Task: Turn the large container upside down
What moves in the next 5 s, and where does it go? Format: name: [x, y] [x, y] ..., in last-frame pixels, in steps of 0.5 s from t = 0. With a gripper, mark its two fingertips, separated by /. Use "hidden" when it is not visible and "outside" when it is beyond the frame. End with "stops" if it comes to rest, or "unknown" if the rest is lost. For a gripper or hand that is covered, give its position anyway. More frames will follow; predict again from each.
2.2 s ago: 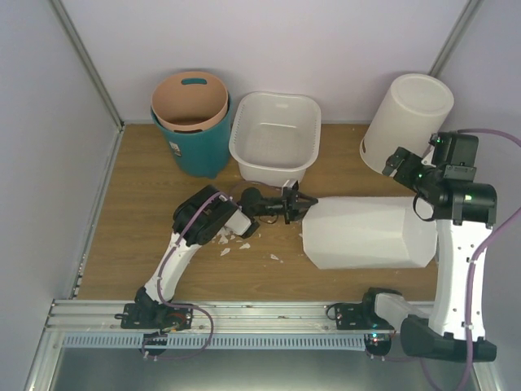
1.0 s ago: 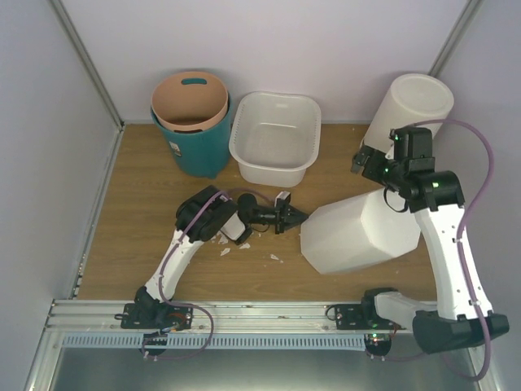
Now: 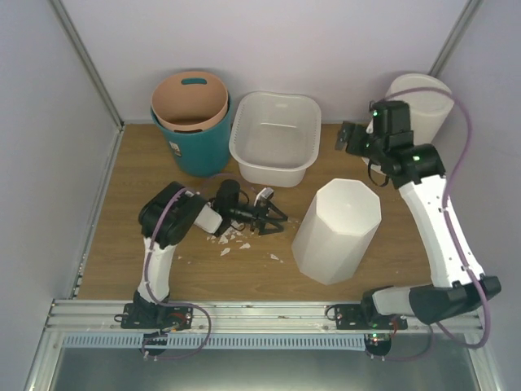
white octagonal bin: [337, 231] [348, 230] [363, 227] [378, 224] [387, 214] [390, 213] [390, 213] [396, 206] [409, 185] [417, 173] [416, 171]
large white rectangular tub: [275, 138] [275, 138] [275, 138] [275, 138] [275, 138] [271, 137] [266, 136] [281, 144] [278, 153] [280, 160] [275, 185]
peach bin with handle slots: [193, 116] [193, 116] [193, 116] [193, 116] [193, 116] [189, 117] [177, 119] stops
teal bin: [192, 127] [192, 127] [192, 127] [192, 127] [192, 127] [188, 128] [178, 130] stops
robot's left gripper: [283, 229]/[286, 219] [279, 193]/[287, 197] [269, 156]/[280, 172] [274, 153]/[283, 175] [273, 158]/[279, 180] [272, 171]/[273, 176] [273, 169]/[274, 172] [287, 159]/[288, 161] [266, 147]/[266, 147] [263, 140]/[262, 139] [250, 166]/[249, 165]
robot's right gripper: [340, 131]/[374, 140] [265, 177]/[291, 168] [251, 253]/[281, 246] [314, 235]/[344, 251] [318, 202]/[347, 218] [316, 186]/[345, 199] [308, 233]/[336, 251] [346, 226]/[370, 251] [358, 195]/[384, 215] [375, 182]/[402, 200] [370, 177]/[398, 193]

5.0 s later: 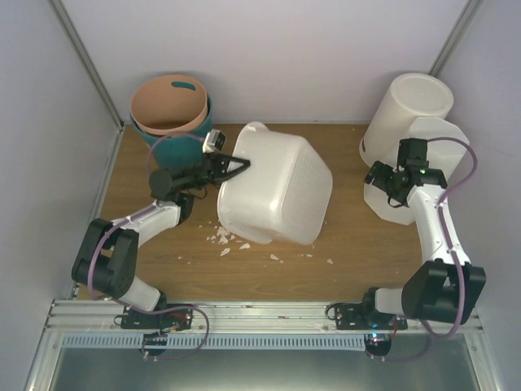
large white rectangular tub: [274, 185] [285, 190] [307, 197] [313, 207] [318, 212] [318, 215] [317, 219] [319, 225] [320, 233] [323, 237] [343, 246]
robot's left gripper: [250, 164]/[249, 163] [257, 170]/[256, 169] [280, 172]/[278, 170] [286, 173]/[284, 171] [291, 177]/[289, 173] [290, 188]/[286, 178] [289, 199]/[284, 184] [280, 210]/[278, 195] [271, 227]/[271, 210] [274, 234]/[276, 216] [288, 254]/[291, 240]
robot's right gripper: [371, 177]/[399, 193] [375, 170]/[403, 187] [380, 162]/[410, 180] [394, 145]/[425, 165] [391, 148]/[421, 168] [371, 147]/[401, 162] [356, 161]/[385, 174] [343, 168]/[371, 180] [332, 172]/[359, 182] [305, 177]/[333, 183] [292, 179]/[320, 184]

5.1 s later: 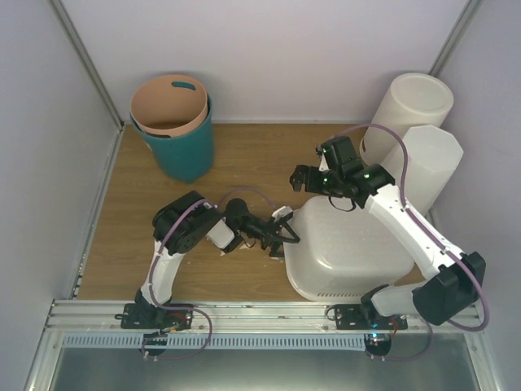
white octagonal bin: [412, 177] [415, 176] [426, 175] [427, 174] [427, 174] [427, 173] [426, 167] stops
large white rectangular tub: [348, 248] [353, 249] [365, 250] [368, 250] [368, 250] [370, 250] [387, 252] [413, 253] stops
robot's left gripper: [296, 255]/[298, 241] [299, 256]/[303, 243] [301, 248]/[312, 243] [293, 229]/[305, 234] [243, 166]/[259, 189] [183, 107]/[206, 131] [160, 102]/[176, 132] [112, 74]/[133, 111] [106, 91]/[118, 128] [132, 115]/[140, 149] [132, 100]/[142, 134]
robot's right gripper: [291, 180]/[320, 184] [297, 179]/[326, 184] [295, 180]/[324, 186] [287, 187]/[315, 191] [272, 200]/[300, 200] [270, 232]/[298, 229] [301, 234]/[332, 235] [326, 240]/[358, 243] [307, 210]/[337, 216] [290, 193]/[319, 196] [289, 195]/[319, 197]

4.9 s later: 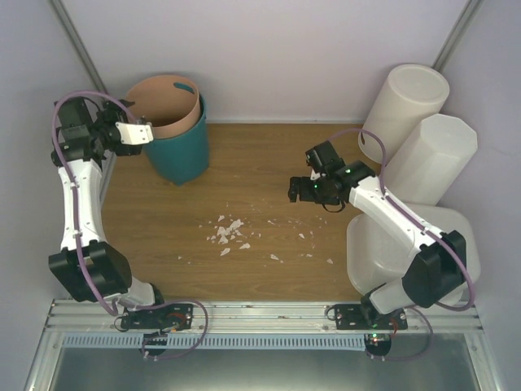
peach bin with handle slots: [168, 121] [168, 121] [169, 120] [171, 119] [174, 115] [175, 113] [178, 108] [180, 106] [179, 106] [177, 106] [173, 106]
teal bin: [169, 133] [169, 133] [169, 133] [171, 132] [174, 128] [176, 125] [179, 119] [180, 116] [179, 116] stops
robot's left gripper: [133, 104]/[143, 138] [133, 101]/[143, 135] [134, 98]/[146, 130] [144, 107]/[151, 123] [146, 100]/[153, 113] [147, 89]/[158, 116] [156, 90]/[161, 107] [161, 96]/[163, 109] [163, 100]/[162, 109] [160, 108]/[159, 113] [157, 109]/[157, 113]

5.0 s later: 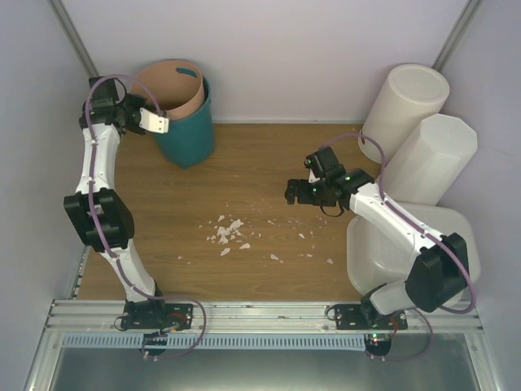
peach bin with handle slots: [173, 106] [170, 103] [160, 66] [180, 40] [255, 78] [281, 136] [291, 167] stops
robot's left gripper: [157, 108]/[157, 113] [154, 104]/[153, 109] [138, 71]/[139, 76] [133, 36]/[136, 42] [193, 69]/[196, 76] [231, 135]/[232, 139] [257, 156]/[257, 156] [272, 156]/[272, 157] [276, 151]/[276, 151] [278, 150]/[278, 150] [275, 151]/[277, 154]
robot's right gripper: [286, 195]/[315, 197] [286, 193]/[315, 195] [287, 187]/[316, 190] [301, 161]/[333, 164] [377, 122]/[414, 138] [421, 95]/[463, 116] [414, 96]/[457, 117] [346, 154]/[381, 166] [333, 185]/[359, 201] [330, 181]/[350, 198] [324, 172]/[343, 189]

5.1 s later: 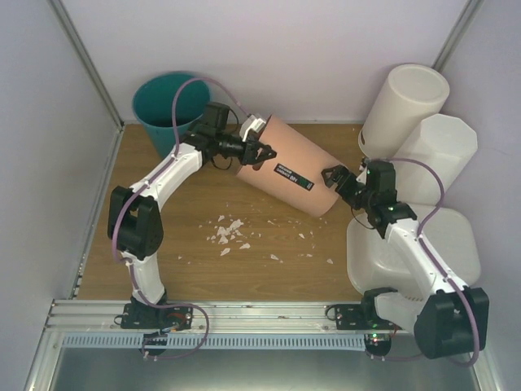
peach bin with handle slots: [292, 167] [294, 161] [291, 158] [290, 156] [289, 155] [287, 154] [280, 145] [294, 151] [319, 162] [317, 174] [309, 173]
robot's left gripper: [274, 153]/[276, 156] [267, 153]/[270, 158] [257, 158]/[262, 166] [255, 159]/[260, 166] [252, 163]/[257, 168] [249, 172]/[250, 173] [257, 172]/[257, 173] [271, 173]/[271, 173] [285, 173]/[285, 173] [284, 181]/[284, 181] [280, 177]/[280, 178]
robot's right gripper: [323, 172]/[342, 188] [320, 172]/[338, 188] [318, 172]/[336, 188] [314, 170]/[330, 184] [317, 158]/[338, 170] [313, 152]/[335, 161] [306, 151]/[325, 159] [323, 138]/[349, 143] [365, 130]/[391, 138] [346, 156]/[363, 163] [342, 165]/[356, 172]

